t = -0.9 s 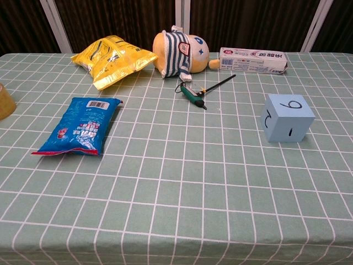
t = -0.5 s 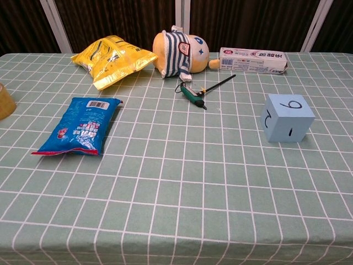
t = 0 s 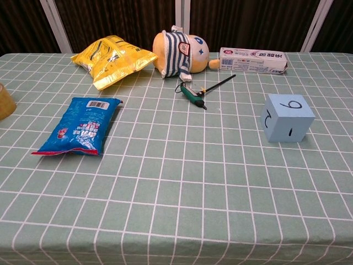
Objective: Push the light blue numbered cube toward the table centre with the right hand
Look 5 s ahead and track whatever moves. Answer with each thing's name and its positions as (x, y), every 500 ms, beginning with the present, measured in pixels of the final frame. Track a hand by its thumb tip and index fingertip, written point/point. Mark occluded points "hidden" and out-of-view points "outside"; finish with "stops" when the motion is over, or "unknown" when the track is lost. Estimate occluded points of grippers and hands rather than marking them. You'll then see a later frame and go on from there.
light blue numbered cube: (287, 118) (287, 118) (287, 118) (283, 118) (267, 114) (256, 108) (248, 103) (246, 100) (248, 96) (252, 94) (253, 94)
right robot hand: outside outside (352, 129)/(336, 109) (345, 142)/(305, 124) (319, 141)/(276, 124) (296, 130)/(255, 116) (276, 113)/(238, 105) (265, 100)/(231, 94) (263, 90)/(231, 83) (263, 86)/(234, 79) (276, 68)/(241, 55)

